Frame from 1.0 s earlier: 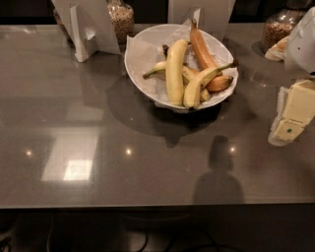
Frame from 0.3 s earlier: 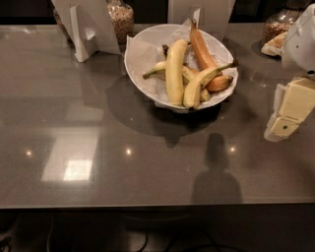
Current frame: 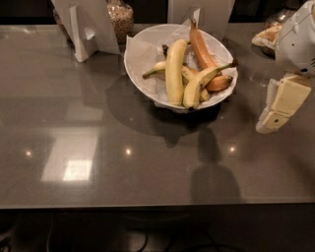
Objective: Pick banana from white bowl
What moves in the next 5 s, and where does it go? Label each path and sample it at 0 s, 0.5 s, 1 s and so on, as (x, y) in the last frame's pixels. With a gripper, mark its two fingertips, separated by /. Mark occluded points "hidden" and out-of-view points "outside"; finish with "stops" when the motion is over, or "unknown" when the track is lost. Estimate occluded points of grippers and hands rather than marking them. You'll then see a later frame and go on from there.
robot gripper: (253, 41)/(259, 130) (224, 25)/(242, 110) (217, 10)/(242, 96) (214, 11)/(240, 96) (208, 10)/(236, 95) (206, 32)/(223, 83) (203, 48)/(216, 85) (199, 60)/(213, 95) (194, 69)/(207, 100) (190, 72)/(203, 100) (186, 75)/(200, 97)

